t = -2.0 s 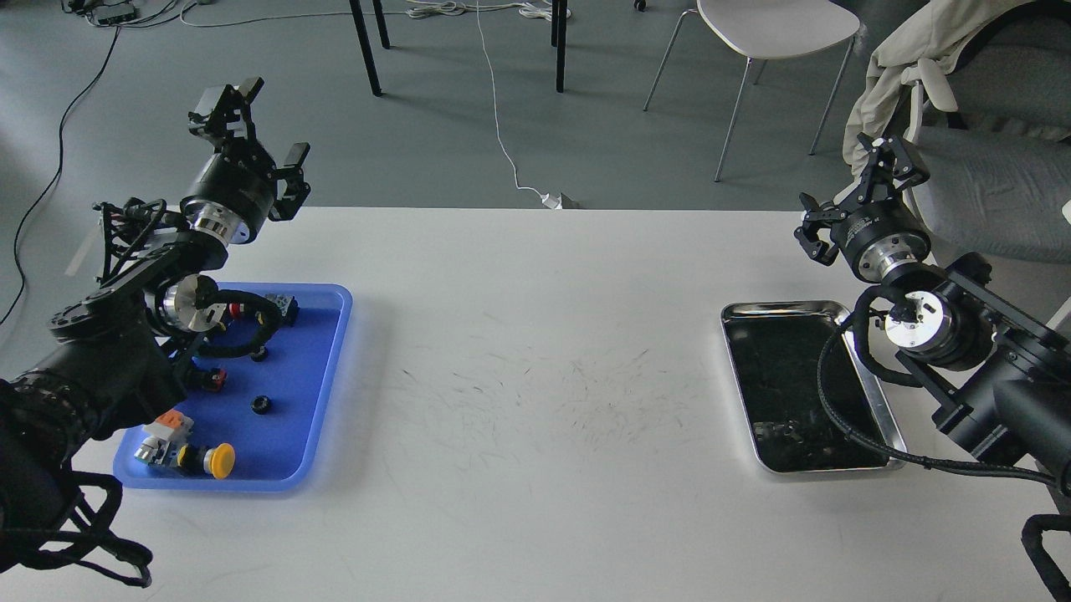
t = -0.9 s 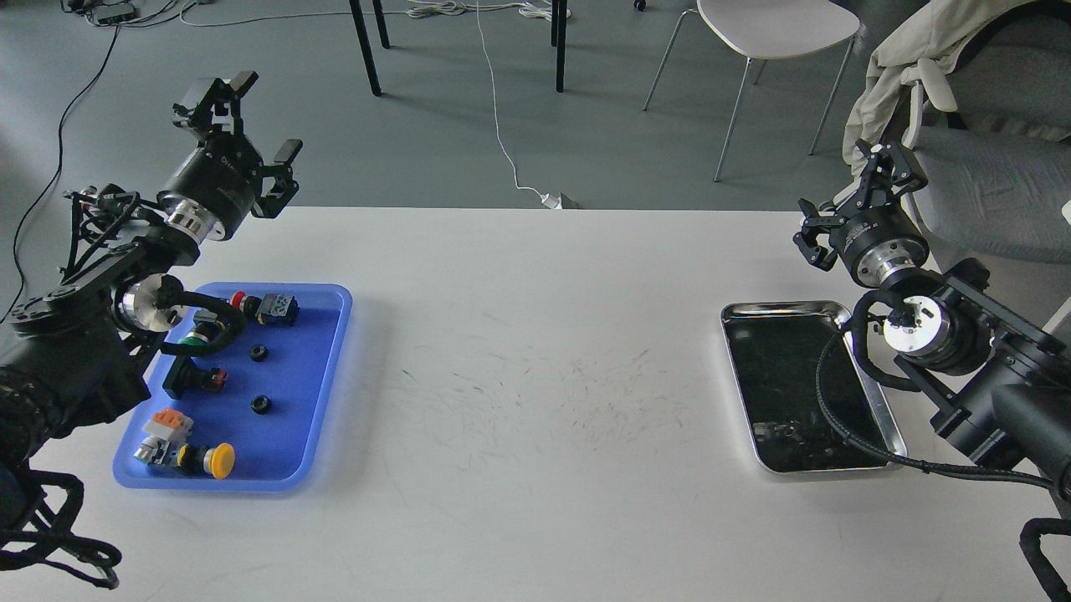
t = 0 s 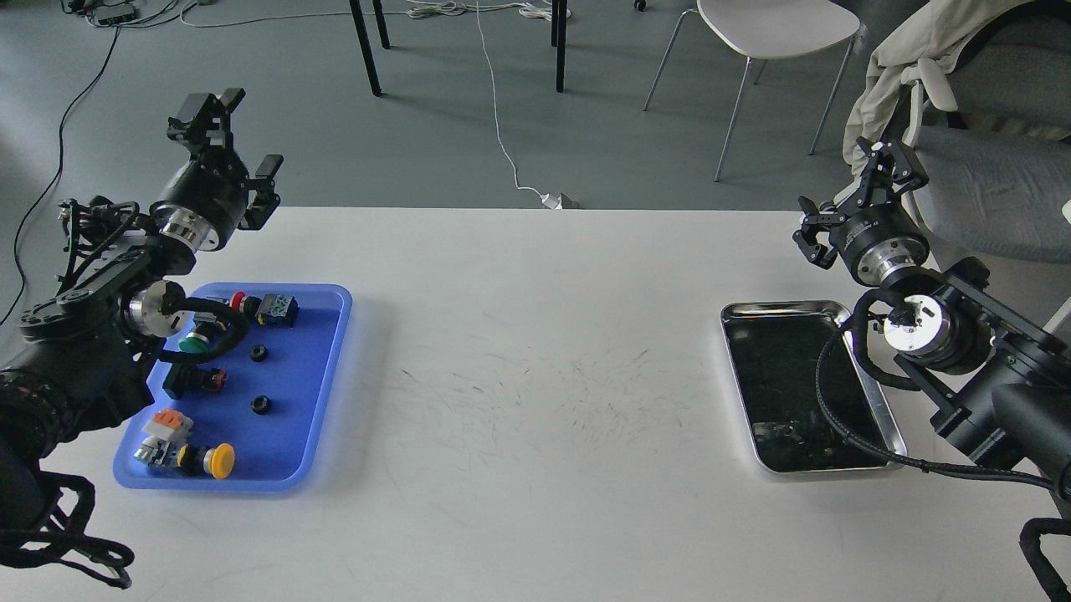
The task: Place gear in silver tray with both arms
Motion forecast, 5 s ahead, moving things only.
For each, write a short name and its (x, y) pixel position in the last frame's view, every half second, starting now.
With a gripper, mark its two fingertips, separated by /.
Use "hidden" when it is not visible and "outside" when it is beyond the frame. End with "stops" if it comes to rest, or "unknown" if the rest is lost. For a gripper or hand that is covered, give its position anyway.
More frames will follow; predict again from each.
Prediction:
robot's left gripper: (232, 97)/(272, 156) (234, 99)/(275, 158) (250, 104)/(270, 165) (220, 131)/(208, 184) (241, 131)/(225, 181) (287, 207)/(252, 233) (270, 216)/(235, 240) (278, 292)/(231, 288) (286, 327)/(240, 309) (304, 321)/(257, 317) (299, 350)/(251, 333)
robot's right gripper: (860, 141)/(806, 194) (860, 144)/(805, 198) (861, 153)/(807, 205) (859, 159)/(806, 211) (858, 165)/(806, 218) stops

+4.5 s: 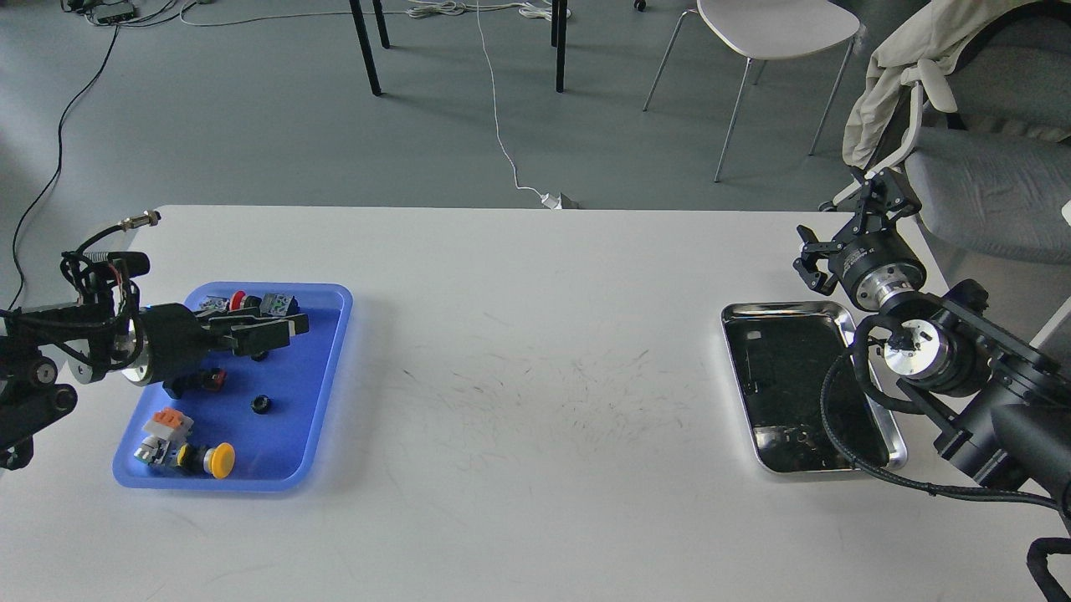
small black gear: (259, 353) (259, 353) (259, 353) (259, 353) (259, 353) (259, 354) (258, 355) (231, 322) (235, 299) (342, 302) (480, 331)
robot's left gripper: (304, 320)/(257, 317) (299, 350)/(252, 333) (281, 351)/(240, 334) (269, 355)/(240, 343) (264, 364)/(237, 352) (266, 361)/(249, 353) (256, 359)/(251, 357) (222, 334)/(217, 332) (233, 295)/(229, 294) (350, 288)/(345, 285) (484, 344)/(480, 339)
robot's right gripper: (854, 170)/(804, 223) (855, 171)/(805, 224) (855, 171)/(805, 225) (853, 174)/(804, 227) (851, 174)/(803, 227) (853, 176)/(804, 229) (856, 181)/(808, 234) (863, 190)/(815, 242) (858, 199)/(813, 251) stops

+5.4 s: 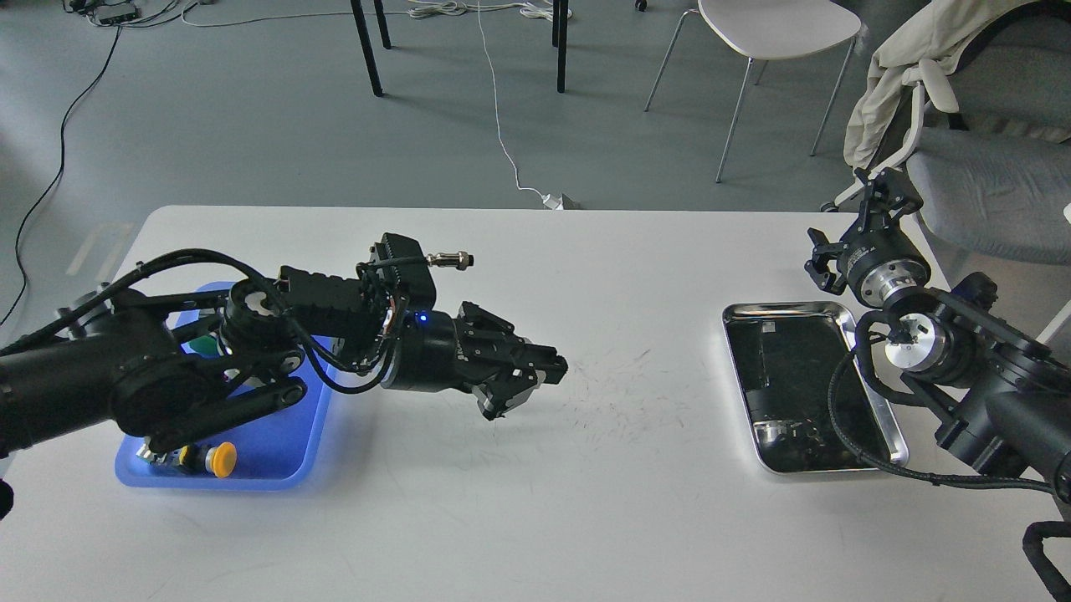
small black gear: (559, 365) (631, 361) (601, 363) (627, 373) (629, 394) stops
robot's left gripper: (563, 371)/(560, 365) (636, 367)/(632, 361) (603, 366)/(598, 361) (630, 378)/(620, 368) (632, 380)/(618, 366) (610, 336)/(584, 322) (524, 186)/(488, 192) (390, 63)/(369, 106) (281, 82)/(279, 137) (194, 82)/(223, 144) (184, 81)/(216, 143)
robot's right gripper: (859, 169)/(814, 224) (870, 140)/(823, 197) (874, 124)/(826, 182) (882, 128)/(834, 186) (878, 131)/(831, 188) (838, 142)/(805, 203) (810, 138)/(787, 203) (770, 98)/(773, 163) (685, 152)/(716, 200) (662, 226)/(714, 231) (648, 202)/(700, 197)

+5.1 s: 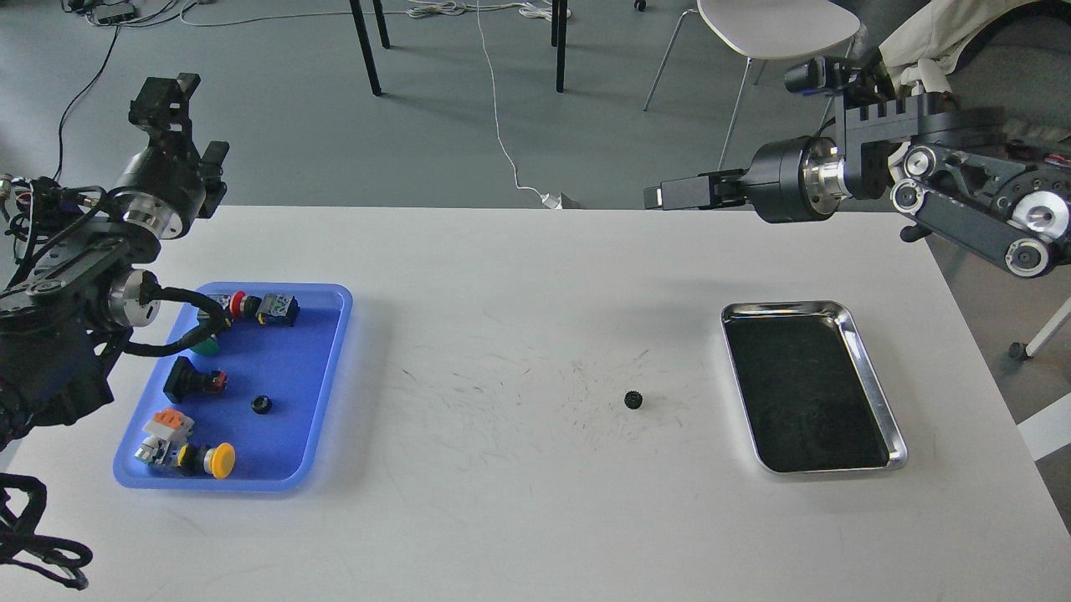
small black gear: (633, 400) (633, 400) (633, 400) (633, 400) (633, 400) (633, 400) (637, 387) (644, 368) (651, 350) (762, 317) (842, 338)
robot's left gripper: (184, 82)/(216, 144) (174, 125)/(206, 183) (169, 129)/(202, 187) (154, 131)/(188, 190) (147, 136)/(183, 194) (139, 136)/(175, 194) (131, 135)/(168, 194) (129, 139)/(165, 198) (135, 149)/(171, 206) (143, 151)/(178, 209) (145, 162)/(179, 219)
robot's right gripper: (647, 200)/(698, 195) (648, 272)/(695, 239) (637, 365)/(665, 317) (637, 409)/(660, 360) (625, 424)/(645, 381) (631, 414)/(647, 382) (627, 413)/(637, 393) (625, 408)/(628, 403) (654, 350)/(655, 348) (763, 320)/(765, 318) (851, 346)/(853, 344)

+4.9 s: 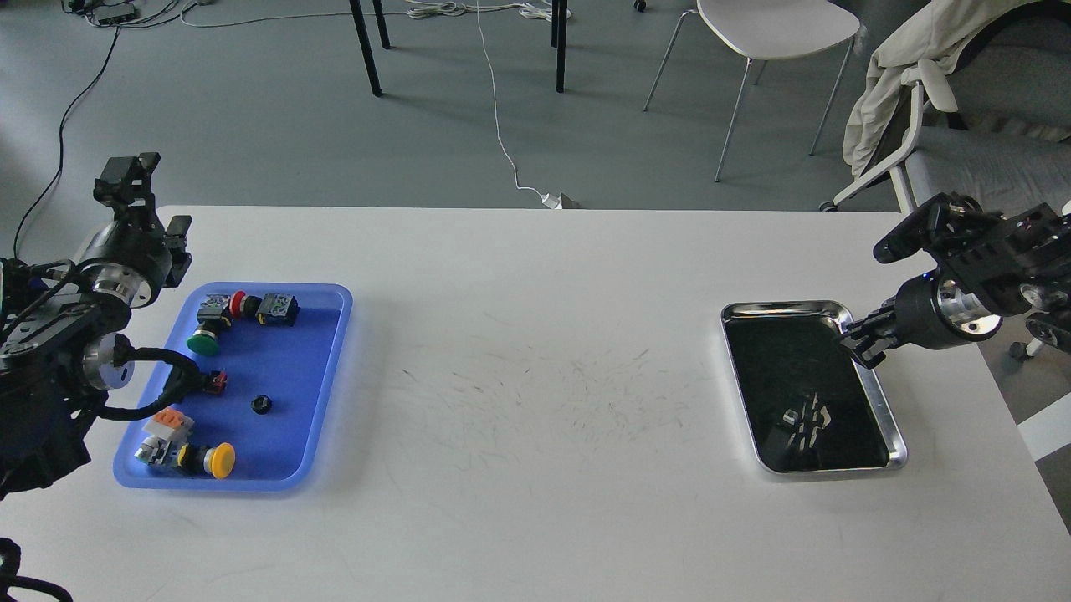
small black gear: (845, 338) (813, 342) (796, 345) (788, 351) stops
robot's left gripper: (145, 161)/(179, 218) (141, 165)/(175, 221) (136, 164)/(170, 221) (134, 164)/(169, 221) (127, 166)/(159, 223) (112, 168)/(137, 227) (175, 189)/(172, 244) (193, 150)/(169, 190) (257, 236)/(209, 232) (285, 287)/(240, 255) (289, 318)/(243, 281)
robot's right gripper: (847, 342)/(848, 340) (811, 347)/(813, 346) (792, 345)/(798, 339) (783, 353)/(808, 330) (753, 286)/(793, 268) (767, 136)/(801, 157) (880, 65)/(880, 121) (935, 104)/(921, 161) (958, 127)/(944, 183) (971, 131)/(956, 187) (972, 133)/(957, 189)

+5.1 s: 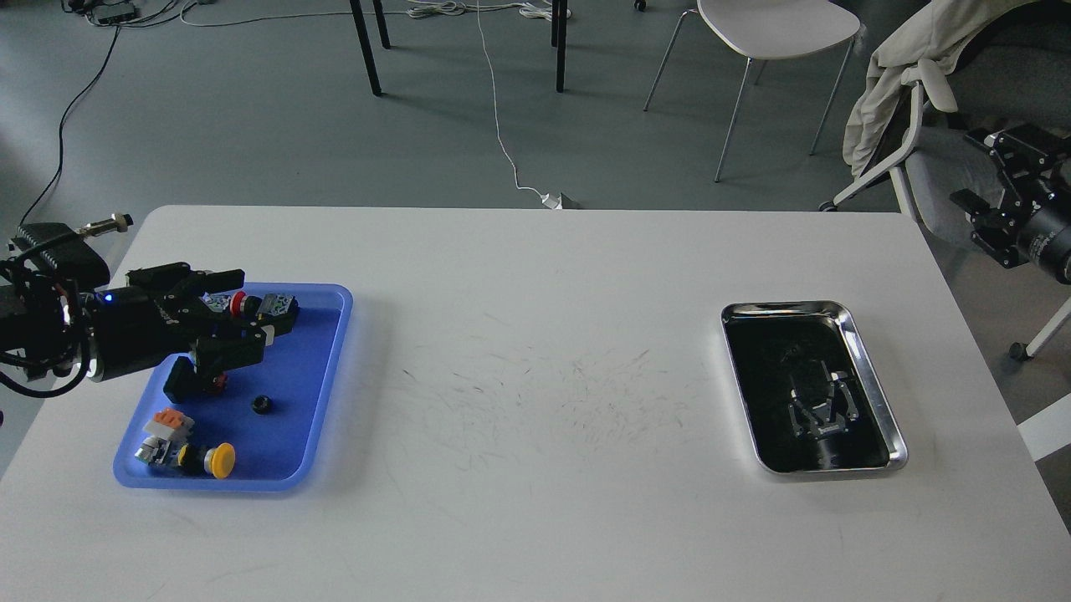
small black gear: (261, 405) hidden hidden (261, 405) (261, 405) (261, 405) (263, 405) (260, 399) (260, 371) (325, 274) (415, 268)
robot's left gripper: (289, 326)/(243, 286) (286, 396)/(251, 344) (272, 408)/(242, 361) (282, 412)/(258, 375) (274, 416)/(256, 389) (272, 420)/(255, 396) (281, 414)/(269, 398) (270, 411)/(266, 405) (252, 358)/(248, 354) (308, 247)/(304, 244) (454, 275)/(450, 272)
robot's right gripper: (973, 134)/(958, 190) (988, 126)/(971, 184) (998, 131)/(971, 189) (1005, 139)/(979, 197) (1006, 145)/(981, 204) (999, 147)/(974, 206) (999, 149)/(975, 207) (983, 154)/(960, 211) (986, 163)/(963, 221) (983, 162)/(959, 221) (1019, 135)/(977, 196)

